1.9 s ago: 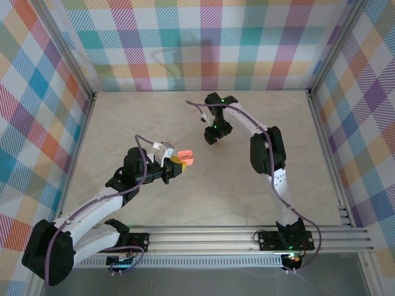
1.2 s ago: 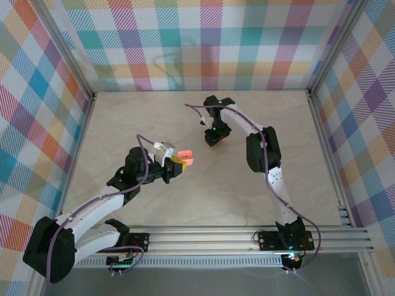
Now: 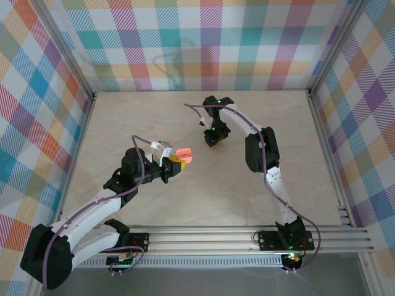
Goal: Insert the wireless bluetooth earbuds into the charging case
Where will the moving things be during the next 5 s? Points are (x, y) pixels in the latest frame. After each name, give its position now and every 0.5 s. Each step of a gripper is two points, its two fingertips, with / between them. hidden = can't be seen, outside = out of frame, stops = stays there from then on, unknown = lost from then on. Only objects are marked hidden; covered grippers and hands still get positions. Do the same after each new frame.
pink charging case: (183, 156) (183, 156) (183, 156) (183, 157) (184, 156) (188, 148) (191, 141) stops
robot's left gripper: (183, 160)/(184, 162) (182, 160)/(184, 162) (182, 160)/(184, 162) (183, 161)/(184, 162) (183, 160)/(184, 162) (188, 151)/(189, 152) (191, 145)/(193, 146) stops
robot's right gripper: (212, 145)/(218, 142) (211, 145)/(217, 141) (212, 144)/(217, 142) (212, 144)/(215, 143) (208, 136)/(211, 134) (202, 129)/(205, 126) (197, 128)/(200, 125) (194, 132)/(196, 128) (196, 135)/(198, 131) (194, 136)/(197, 133) (193, 139)/(195, 136)

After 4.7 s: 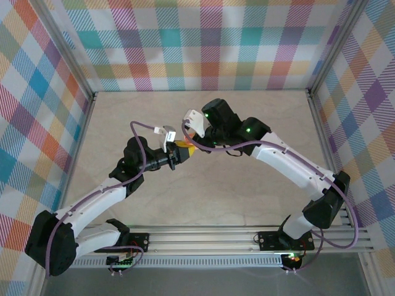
pink charging case: (192, 141) (192, 141) (193, 142) (193, 143) (193, 145) (193, 146) (194, 147) (193, 146) (191, 147) (177, 150) (169, 153)
pink earbud: hidden hidden hidden hidden hidden hidden hidden (196, 146) (194, 147) (180, 149) (172, 151)
robot's left gripper: (192, 146)/(193, 147) (192, 146)/(193, 147) (193, 147)/(194, 148) (193, 150)/(194, 152) (193, 150)/(194, 152) (194, 150)/(195, 152) (194, 152)/(195, 154) (193, 150)/(194, 152) (189, 152)/(191, 154) (176, 155)/(178, 157) (166, 158)/(168, 160)
robot's right gripper: (193, 139)/(195, 136) (194, 139)/(196, 135) (195, 139)/(197, 136) (197, 141)/(198, 137) (198, 143)/(199, 139) (198, 144)/(200, 141) (197, 148)/(200, 141) (195, 152)/(199, 142) (199, 139)/(203, 133) (196, 131)/(204, 129) (173, 132)/(181, 131)

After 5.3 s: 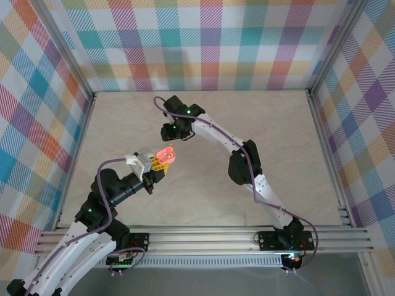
pink charging case: (165, 156) (165, 157) (166, 159) (166, 160) (166, 160) (172, 159) (180, 157) (189, 150) (190, 146) (188, 144) (187, 142)
pink earbud: (169, 154) (169, 155) (170, 157) (170, 158) (170, 158) (176, 157) (184, 156) (193, 149) (193, 144) hidden hidden
robot's left gripper: (165, 161)/(167, 163) (166, 163)/(167, 165) (166, 164)/(168, 166) (166, 165)/(168, 167) (166, 165)/(167, 167) (165, 163)/(167, 165) (178, 162)/(179, 164) (189, 153)/(190, 155) (189, 151)/(190, 153) (188, 147)/(190, 149) (188, 145)/(189, 147)
robot's right gripper: (166, 137)/(174, 136) (167, 137)/(175, 136) (166, 144)/(174, 143) (167, 144)/(174, 143) (169, 145)/(173, 143) (179, 149)/(182, 147) (205, 150)/(208, 150) (210, 133)/(213, 132) (210, 122)/(213, 122) (201, 122)/(204, 121) (188, 125)/(190, 123)

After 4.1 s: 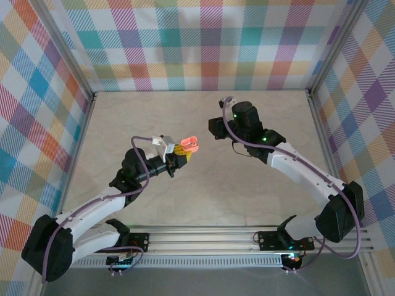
pink charging case: (189, 145) (188, 143) (187, 142) (185, 140) (184, 139) (182, 138) stops
robot's left gripper: (189, 150)/(190, 151) (188, 146)/(190, 148) (188, 145)/(189, 147) (186, 144)/(188, 146) (184, 143)/(186, 145) stops
robot's right gripper: (209, 122)/(212, 121) (198, 122)/(201, 121) (186, 126)/(188, 124) (180, 128)/(183, 127) (177, 131)/(180, 129) (176, 132)/(179, 130) (176, 132)/(178, 129) (174, 130)/(177, 128) (176, 132)/(178, 130) (176, 134)/(179, 131) (177, 135)/(181, 133)

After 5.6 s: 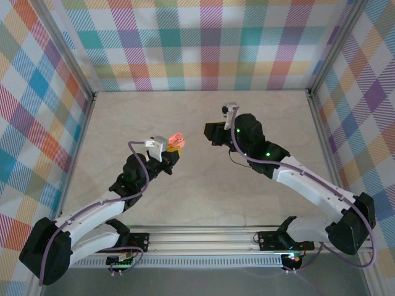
pink charging case: (177, 141) (173, 143) (172, 145) (172, 145) (172, 146) (173, 146) stops
pink earbud: (180, 139) (177, 141) (175, 142) (175, 142) (176, 144) (177, 145) stops
robot's left gripper: (176, 146)/(178, 147) (173, 148)/(175, 149) (172, 149)/(174, 150) (171, 150)/(173, 151) (171, 150)/(174, 151) (172, 151)/(175, 152) stops
robot's right gripper: (205, 125)/(209, 124) (223, 152)/(227, 153) (220, 169)/(225, 171) (219, 165)/(226, 168) (219, 166)/(226, 169) (216, 167)/(223, 170) (217, 169)/(224, 173) (216, 165)/(223, 168) (216, 165)/(223, 165) (217, 168)/(224, 168) (215, 170)/(221, 169)

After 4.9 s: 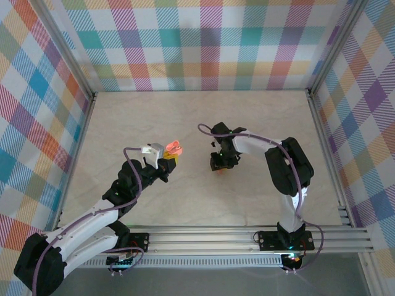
pink charging case: (173, 149) (173, 149) (176, 149) (184, 150) (193, 144) (198, 133) (188, 138) (177, 146) (172, 152) (172, 154) (174, 156)
pink earbud: (177, 147) (177, 147) (180, 147) (188, 148) (197, 143) (201, 131) (191, 137) (180, 144) (175, 150) (175, 153) (177, 155)
pink earbud: (221, 171) (220, 172) (220, 172) hidden (214, 145) (205, 216) (204, 218) (204, 218) hidden hidden (201, 175)
robot's left gripper: (173, 154)/(175, 155) (173, 154)/(175, 155) (175, 153)/(177, 155) (184, 155)/(185, 156) (192, 148)/(194, 150) (197, 138)/(198, 140) (186, 141)/(188, 142) (174, 153)/(176, 154) (170, 157)/(172, 158) (171, 159)/(173, 160) (173, 161)/(175, 162)
robot's right gripper: (215, 169)/(221, 169) (215, 171)/(221, 170) (216, 170)/(220, 170) (218, 151)/(221, 151) (215, 133)/(217, 133) (210, 126)/(213, 125) (220, 157)/(226, 158) (202, 219)/(211, 219) (202, 224)/(209, 225) (207, 208)/(210, 209) (208, 177)/(213, 178)

